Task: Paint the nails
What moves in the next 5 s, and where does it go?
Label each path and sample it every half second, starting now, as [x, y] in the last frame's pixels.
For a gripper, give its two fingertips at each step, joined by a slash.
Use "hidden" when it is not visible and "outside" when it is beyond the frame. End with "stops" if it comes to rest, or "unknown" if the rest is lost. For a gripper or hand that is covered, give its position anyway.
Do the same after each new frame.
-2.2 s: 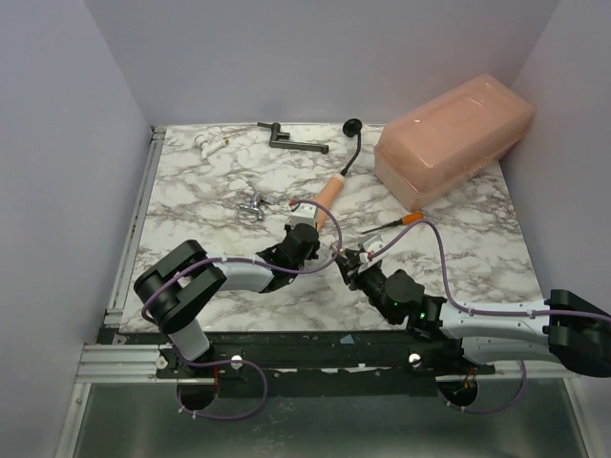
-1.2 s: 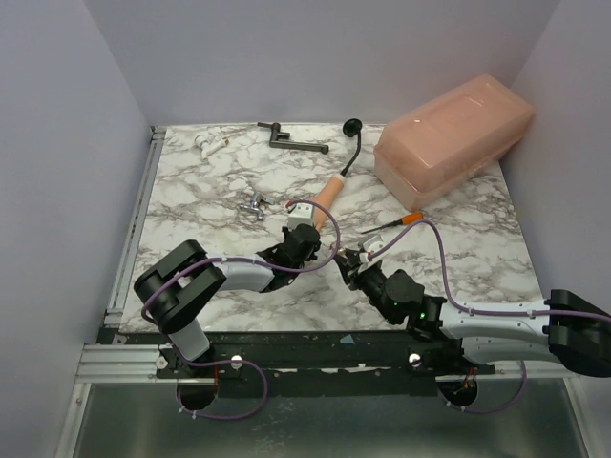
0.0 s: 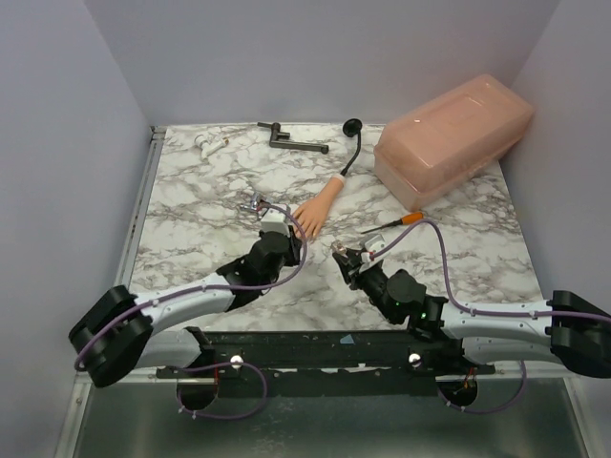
small glass nail polish bottle: [340, 250] [331, 253] [327, 256] [319, 269] [314, 277] stops
nail polish brush cap: hidden [283, 244] [268, 242] [282, 252] [293, 256] [301, 260] [305, 263] [308, 266] stops
robot's left gripper: [295, 239]/[300, 240] [277, 239]/[282, 240] [263, 236]/[268, 238] [279, 245]/[283, 247] [291, 249]/[295, 251] [301, 253]/[305, 256] [308, 260]/[312, 262] stops
robot's right gripper: [334, 252]/[340, 248] [328, 257]/[334, 253] [323, 260]/[329, 255] [314, 277]/[318, 270] stops

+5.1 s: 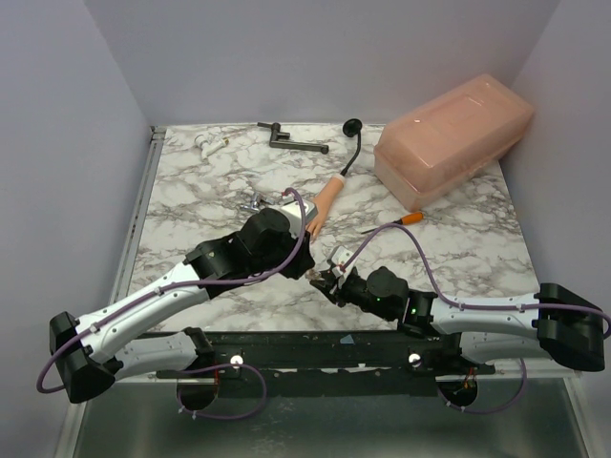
small glass nail polish bottle: [314, 275] [315, 277] [315, 278] [316, 279] [318, 281] [320, 282] stops
nail polish brush cap: [309, 268] [310, 271] hidden hidden hidden hidden [316, 284] stops
robot's left gripper: [309, 259]/[314, 262] [311, 262]/[315, 265] [310, 263]/[314, 265] [311, 267]/[315, 270] [313, 271]/[317, 273] [314, 273]/[317, 276] [316, 279]/[319, 283] [313, 280]/[321, 293] [306, 265]/[324, 283] [302, 272]/[316, 281] [310, 275]/[318, 280]
robot's right gripper: [311, 280]/[315, 274] [311, 281]/[315, 275] [311, 281]/[315, 275] [311, 281]/[315, 275] [312, 282]/[316, 276] [313, 283]/[317, 277] [314, 289]/[317, 282] [312, 293]/[315, 286] [312, 289]/[315, 283] stops

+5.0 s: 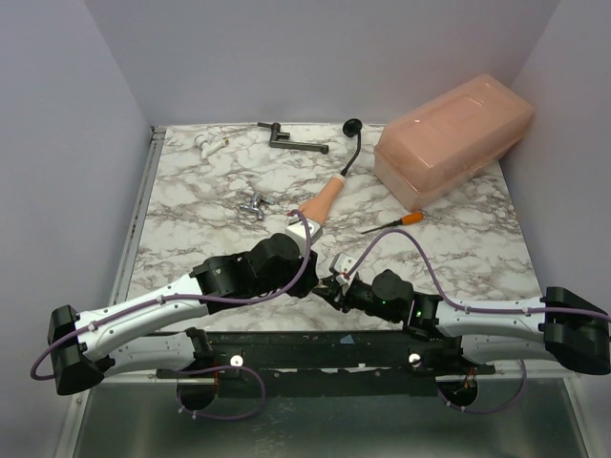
robot's left gripper: [310, 275]/[318, 280] [313, 277]/[317, 280] [314, 279]/[317, 284] [310, 277]/[321, 293] [306, 275]/[316, 283] [311, 277]/[319, 282] [313, 278]/[318, 281] [317, 285]/[320, 290] [315, 284]/[319, 292] [307, 279]/[322, 301] [298, 276]/[315, 290]

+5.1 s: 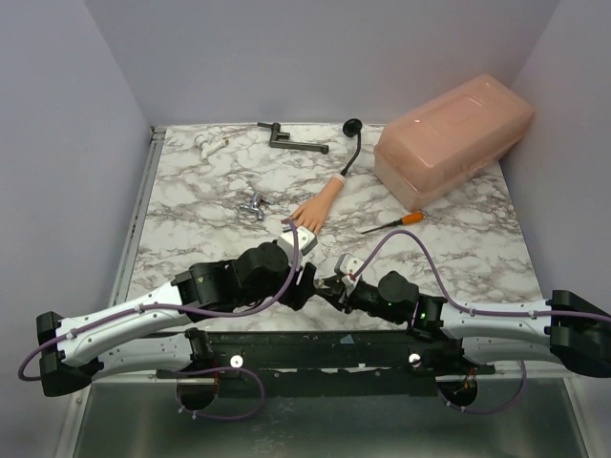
robot's left gripper: [298, 276]/[315, 289] [305, 276]/[319, 285] [312, 276]/[319, 280] [315, 276]/[319, 279] [315, 280]/[318, 284] [315, 281]/[318, 286] [307, 273]/[322, 300] [296, 272]/[316, 293] [295, 271]/[315, 283] [306, 270]/[319, 278] [314, 272]/[319, 275]

